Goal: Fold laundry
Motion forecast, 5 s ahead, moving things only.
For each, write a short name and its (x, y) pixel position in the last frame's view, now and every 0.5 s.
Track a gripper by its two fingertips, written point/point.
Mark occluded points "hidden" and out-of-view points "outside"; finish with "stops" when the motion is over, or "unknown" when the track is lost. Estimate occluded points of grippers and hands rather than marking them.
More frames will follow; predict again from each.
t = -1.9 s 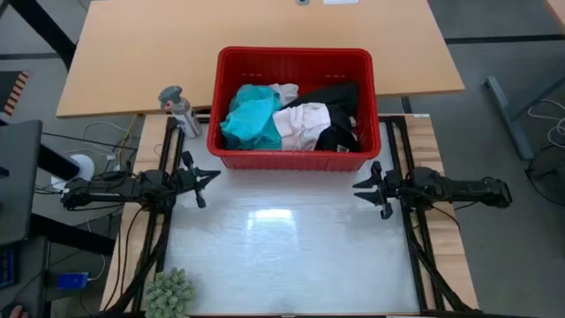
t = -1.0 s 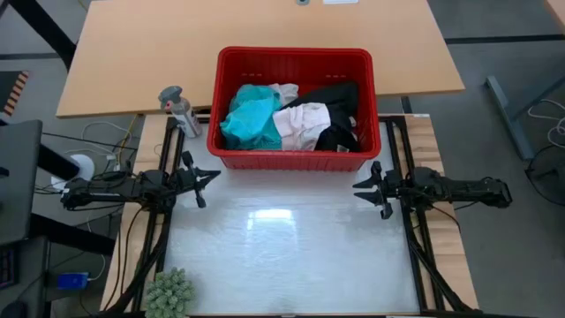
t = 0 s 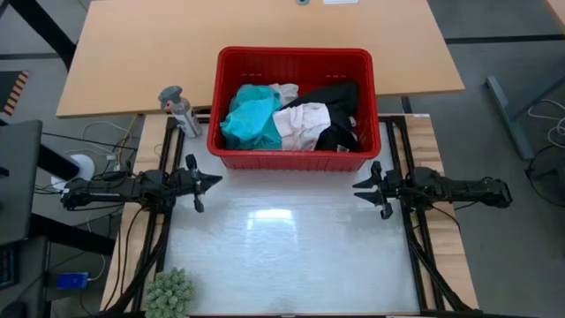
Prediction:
robot's left gripper: (222, 178)/(222, 178) (222, 179)/(222, 179) (223, 182)/(223, 182) (223, 180)/(223, 180) (220, 175)/(220, 175) (206, 149)/(207, 153) (225, 137)/(230, 145) (219, 114)/(224, 121) (243, 118)/(246, 128) (245, 114)/(246, 125) (240, 121)/(241, 131)
robot's right gripper: (353, 195)/(352, 187) (353, 193)/(352, 186) (353, 193)/(352, 185) (352, 191)/(352, 183) (354, 187)/(353, 180) (368, 169)/(368, 159) (388, 155)/(390, 140) (378, 146)/(383, 133) (365, 149)/(372, 136) stops

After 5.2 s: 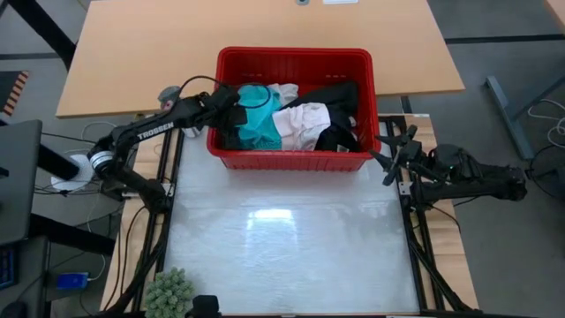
turquoise shorts: (252, 118) (253, 118) (254, 117) (256, 149) (239, 200) (220, 261) (245, 263) (276, 208) (274, 209) (275, 213) (274, 216)
pale pink garment: (301, 126) (301, 126) (301, 126) (304, 127) (308, 133) (312, 140) stops
robot's left gripper: (238, 119)/(239, 128) (246, 110)/(246, 110) (252, 90)/(252, 90) (235, 180)/(235, 180) (202, 274)/(202, 274) outside (255, 199)/(255, 199) (296, 148)/(296, 148) (288, 163)/(284, 174) (258, 173)/(252, 190) (246, 176)/(241, 193)
robot's right gripper: (365, 150)/(372, 137) (367, 146)/(373, 136) (367, 146)/(373, 136) (367, 147)/(372, 137) (367, 147)/(372, 137) (366, 149)/(372, 139) (366, 150)/(371, 141) (357, 167)/(361, 158) (341, 192)/(341, 177) (323, 200)/(323, 185) (320, 199)/(321, 185)

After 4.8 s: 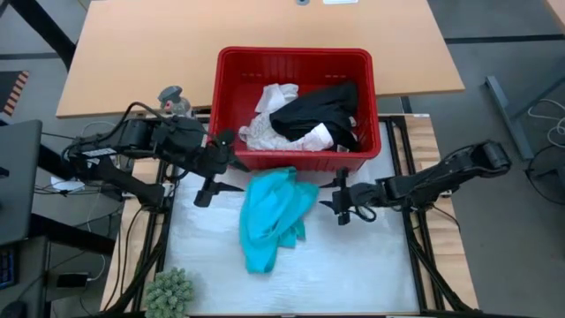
red plastic basket: (294, 108) (294, 108) (294, 108) (294, 108) (294, 107) (295, 103) (296, 100) (297, 100) (297, 95) stops
pale pink garment: (312, 140) (312, 140) (312, 140) (312, 140) (313, 137) (316, 131) (319, 126) (320, 125) (317, 120) (316, 117) (316, 115)
robot's left gripper: (251, 172)/(245, 190) (248, 180)/(242, 197) (247, 180)/(242, 197) (247, 180)/(242, 197) (248, 180)/(242, 197) (248, 179)/(243, 196) (253, 184)/(248, 201) (259, 180)/(259, 194) (249, 145)/(252, 157) (249, 133)/(253, 145) (256, 147)/(260, 159)
robot's right gripper: (320, 202)/(319, 187) (318, 191)/(323, 178) (318, 193)/(323, 184) (317, 193)/(322, 186) (317, 202)/(322, 195) (319, 174)/(327, 169) (318, 160)/(326, 155) (315, 161)/(322, 154) (315, 163)/(321, 157) (318, 155)/(325, 149) (322, 146)/(330, 141)

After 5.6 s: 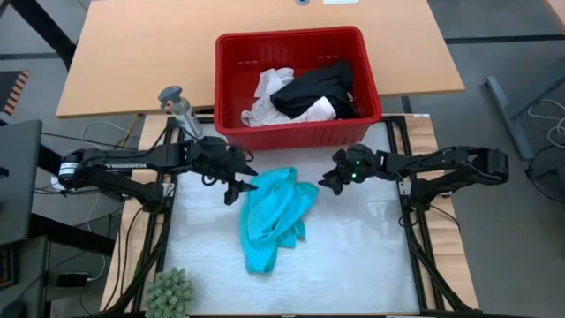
turquoise shorts: (274, 216) (274, 216) (274, 216) (273, 216) (273, 216) (283, 203) (293, 191) (297, 183) (297, 185) (297, 185) (289, 188)
robot's left gripper: (258, 175)/(258, 188) (258, 177)/(258, 190) (258, 177)/(258, 190) (258, 177)/(258, 190) (258, 177)/(258, 189) (258, 178)/(258, 190) (256, 206)/(249, 218) (266, 229)/(258, 240) (287, 230)/(277, 239) (288, 217)/(281, 224) (269, 216)/(269, 216)
robot's right gripper: (318, 183)/(323, 176) (317, 190)/(322, 184) (314, 192)/(318, 187) (310, 198)/(314, 193) (311, 197)/(312, 197) (298, 189)/(298, 189) (298, 141)/(298, 141) (299, 133)/(299, 133) (296, 136)/(296, 136) (297, 135)/(297, 135) (302, 140)/(302, 140)

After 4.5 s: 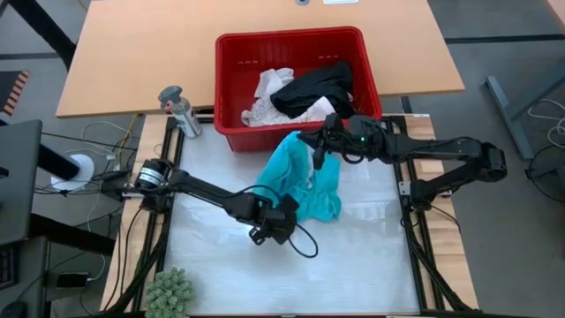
turquoise shorts: (297, 185) (289, 188) (280, 188) (279, 168) (281, 168) (284, 187) (287, 205) (288, 209) (288, 214) stops
robot's left gripper: (288, 217)/(281, 224) (269, 216)/(269, 216) (244, 200)/(244, 200) (221, 160)/(221, 160) (201, 120)/(201, 120) (223, 197)/(223, 197) (230, 250)/(230, 250) (239, 258)/(239, 259) (242, 262)/(238, 270) stops
robot's right gripper: (297, 135)/(297, 135) (302, 140)/(302, 140) (316, 136)/(316, 136) (355, 112)/(355, 112) (365, 104)/(366, 104) (351, 160)/(351, 160) (349, 221)/(349, 221) (346, 249)/(347, 242) (355, 272)/(353, 255) stops

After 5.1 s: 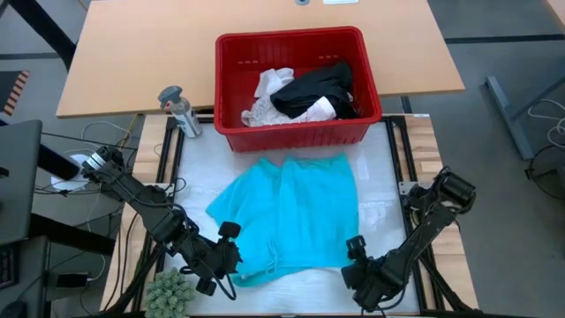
robot's left gripper: (243, 262)/(240, 271) (247, 266)/(243, 274) (244, 277)/(240, 285) (238, 267)/(237, 275) (230, 271)/(230, 275) (233, 271)/(233, 275) (231, 269)/(231, 279) (228, 264)/(228, 274) (214, 247)/(214, 247) (225, 248)/(225, 248) (216, 209)/(216, 209)
robot's right gripper: (353, 268)/(348, 254) (348, 249)/(347, 246) (337, 238)/(337, 237) (334, 234)/(334, 234) (334, 234)/(334, 233) (334, 234)/(334, 233) (334, 234)/(333, 233) (334, 234)/(334, 233) (337, 216)/(337, 215) (341, 211)/(342, 210) (373, 165)/(374, 164)

